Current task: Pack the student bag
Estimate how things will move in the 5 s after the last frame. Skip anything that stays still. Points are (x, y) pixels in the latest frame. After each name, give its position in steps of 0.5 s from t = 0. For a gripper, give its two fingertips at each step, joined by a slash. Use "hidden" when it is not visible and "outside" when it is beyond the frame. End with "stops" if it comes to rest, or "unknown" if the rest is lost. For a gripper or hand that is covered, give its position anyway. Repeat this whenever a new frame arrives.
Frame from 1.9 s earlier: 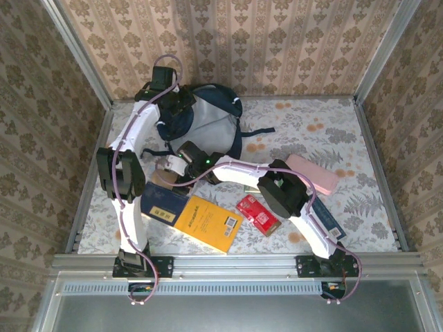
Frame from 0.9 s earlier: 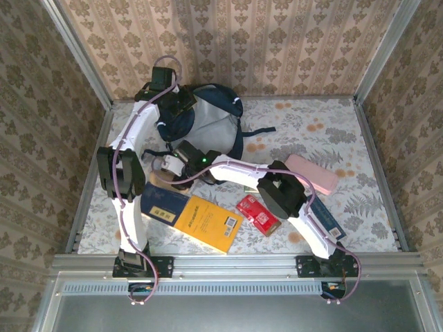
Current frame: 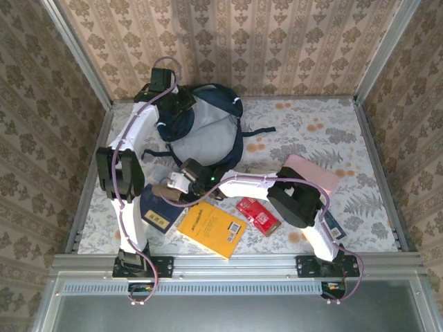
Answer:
navy backpack: (201, 129) (200, 128) (198, 127) (194, 126) (196, 127) (203, 130) (197, 126) (192, 136) (190, 141) (189, 144) (190, 145)
tan case: (172, 194) (175, 192) (188, 180) (217, 153) hidden hidden hidden hidden hidden hidden hidden
clear plastic stationery case: (176, 181) (176, 181) (176, 182) (176, 182) (176, 182) (176, 182) (176, 182) (176, 182) (176, 182) (179, 184) (183, 186)
robot's left gripper: (193, 103)/(194, 103) (194, 103)/(194, 103) (189, 99)/(190, 98) (182, 93)/(182, 93) (192, 99)/(193, 99) (198, 96)/(199, 96) (182, 90)/(183, 90) (194, 107)/(195, 106) (201, 129)/(201, 128) (220, 153)/(221, 152) (235, 168)/(236, 167)
robot's right gripper: (181, 199)/(184, 188) (184, 200)/(186, 193) (197, 186)/(201, 179) (220, 170)/(227, 166) (211, 149)/(218, 147) (187, 135)/(200, 138) (192, 136)/(215, 133) (235, 137)/(259, 136) (271, 168)/(295, 173) (267, 175)/(287, 183) (268, 172)/(284, 183)

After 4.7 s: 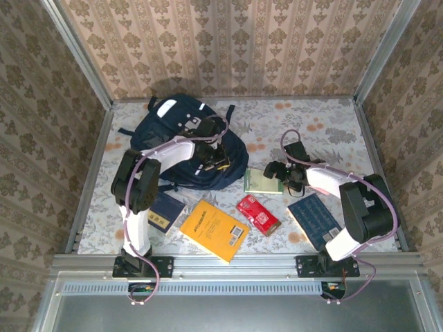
navy backpack: (188, 145) (190, 145) (193, 145) (194, 144) (194, 139) (194, 135) (196, 130) (194, 128) (192, 131) stops
green notepad: (264, 181) (261, 179) (258, 177) (252, 168) (239, 147) (226, 126) (207, 123) hidden hidden hidden hidden
robot's left gripper: (227, 166)/(227, 166) (236, 168)/(237, 167) (235, 166)/(235, 166) (230, 163)/(230, 162) (208, 113)/(208, 113) (205, 107)/(205, 106) (206, 97)/(207, 97) (196, 95)/(196, 95) (195, 96)/(196, 96) (198, 99)/(198, 98) (198, 101)/(198, 100)
robot's right gripper: (267, 174)/(286, 183) (267, 171)/(281, 182) (256, 171)/(262, 179) (261, 174)/(263, 176) (262, 153)/(265, 155) (229, 122)/(231, 124) (191, 108)/(197, 113) (187, 115)/(207, 120) (212, 111)/(237, 109) (253, 126)/(278, 113) (232, 209)/(232, 208)

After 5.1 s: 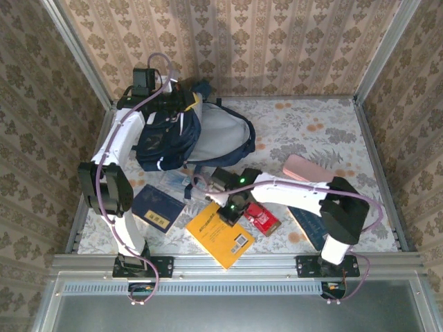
clear plastic stationery case: (189, 185) (181, 178) stops
pink pencil case: (311, 174) (311, 174) (311, 174) (311, 174) (307, 173) (297, 169) (287, 165) (283, 165) stops
yellow book: (220, 235) (218, 218) stops
robot's left gripper: (197, 101)/(198, 100) (197, 104)/(197, 104) (196, 105)/(196, 104) (204, 110)/(204, 109) stops
robot's right gripper: (227, 220)/(227, 219) (218, 207)/(219, 206) (233, 175)/(242, 171) (320, 166)/(339, 183) (306, 169)/(323, 186) (281, 173)/(301, 182) (291, 163)/(313, 171) (287, 148)/(309, 156) (269, 164)/(291, 169) (269, 170)/(293, 171) (270, 171)/(291, 172)

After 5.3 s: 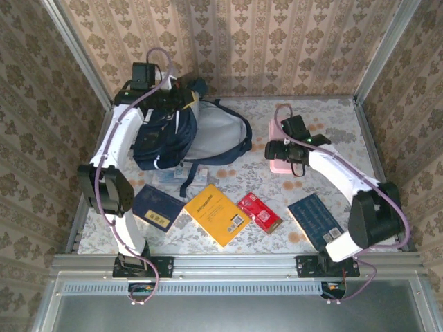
navy backpack: (190, 132) (201, 135) (201, 134) (200, 132) (200, 130) (199, 128) (200, 127) (197, 127) (191, 128) (188, 131) (183, 132)
pink pencil case: (282, 145) (256, 116) (225, 115) (216, 121) (206, 127) (201, 131) (198, 131) (194, 132) (191, 133) (188, 135) (184, 137)
robot's left gripper: (196, 100)/(196, 99) (199, 96)/(200, 96) (202, 95)/(202, 95) (198, 90)/(199, 89) (192, 87)/(193, 87) (192, 86)/(192, 86) (191, 86)/(191, 85) (188, 84)/(189, 84) (183, 89)/(184, 89) (186, 95)/(187, 95) (185, 100)/(186, 99)
robot's right gripper: (271, 153)/(292, 155) (243, 123)/(260, 130) (213, 117)/(228, 130) (192, 118)/(209, 132) (188, 119)/(206, 130) (214, 115)/(220, 117) (212, 123)/(215, 124) (185, 120)/(194, 121) (218, 100)/(232, 96) (250, 112)/(266, 101) (265, 160)/(282, 154)

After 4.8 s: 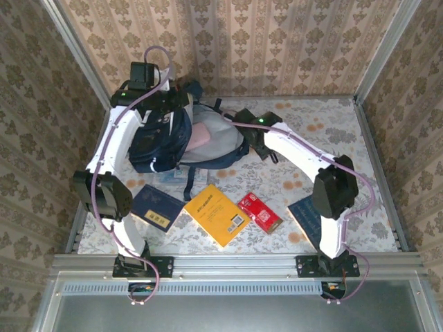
navy backpack: (188, 134) (177, 129) (176, 132) stops
clear plastic stationery case: (180, 176) (180, 176) (180, 176) (179, 176) (179, 176) (179, 177) (184, 171) (209, 187) (223, 196) (228, 199) (228, 199)
pink pencil case: (188, 139) (178, 134) (179, 135) stops
robot's left gripper: (188, 101)/(189, 100) (174, 93)/(174, 93) (186, 107)/(186, 106) (189, 109)/(189, 109) (186, 108)/(186, 108) (186, 108)/(186, 108) (186, 108)/(186, 108) (186, 109)/(187, 109) (190, 113)/(191, 113) stops
robot's right gripper: (270, 149)/(285, 139) (235, 165)/(246, 165) (206, 172)/(214, 173) (204, 173)/(211, 174) (209, 172)/(217, 173) (209, 177)/(209, 177) (211, 164)/(211, 164) (235, 187)/(236, 187) (254, 198)/(259, 199) (260, 193)/(270, 197) (253, 191)/(258, 194)

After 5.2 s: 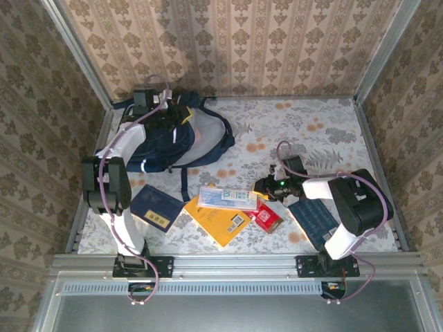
navy backpack: (176, 135) (176, 135) (176, 135) (183, 137) (201, 141) (211, 143) (210, 140) (208, 138) (209, 139) (209, 140) (206, 145)
clear plastic stationery case: (228, 199) (224, 199) (225, 192) (233, 173) (241, 151) (239, 134) (228, 136) (221, 148) hidden hidden hidden
pink pencil case: (180, 138) (180, 138) (180, 138) (187, 140) (206, 147) (217, 151) (216, 150) (215, 148) (215, 149) (215, 149) (211, 151)
robot's left gripper: (191, 114)/(192, 114) (191, 114)/(192, 114) (191, 114)/(192, 114) (193, 106)/(194, 106) (220, 108)/(221, 108) (218, 109)/(219, 109) (214, 105)/(215, 104) (209, 101)/(210, 101) (212, 101)/(212, 100) (210, 100)/(211, 100) (219, 118)/(220, 118)
robot's right gripper: (252, 190)/(256, 194) (248, 190)/(251, 194) (249, 190)/(250, 190) (263, 156)/(263, 157) (273, 133)/(274, 134) (264, 119)/(265, 119) (238, 120)/(238, 120) (243, 157)/(243, 157) (215, 131)/(216, 132) (205, 131)/(222, 137) (239, 140)/(256, 140)

